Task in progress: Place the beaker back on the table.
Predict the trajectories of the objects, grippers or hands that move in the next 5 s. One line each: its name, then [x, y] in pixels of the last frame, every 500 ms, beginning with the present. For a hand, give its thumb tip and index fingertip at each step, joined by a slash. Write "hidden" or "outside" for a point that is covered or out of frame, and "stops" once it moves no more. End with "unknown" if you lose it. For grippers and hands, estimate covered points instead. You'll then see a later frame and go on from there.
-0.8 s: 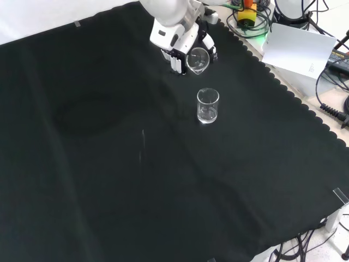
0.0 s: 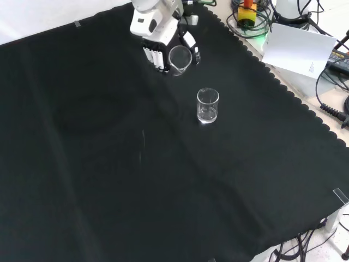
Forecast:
clear glass beaker with spout: [179, 61] [165, 70] [154, 79] [145, 88] [142, 94] [142, 97] [142, 99] [142, 100] [137, 104] stops
five-fingered robot hand: [197, 62]/[168, 70] [182, 73]/[151, 76] [170, 82]/[139, 84] [161, 91]/[130, 92] [158, 97]/[126, 97] [158, 99]/[126, 99] [158, 101]/[126, 101] [158, 103]/[127, 103] [152, 105]/[122, 104] [149, 105]/[117, 103] [151, 96]/[111, 92]

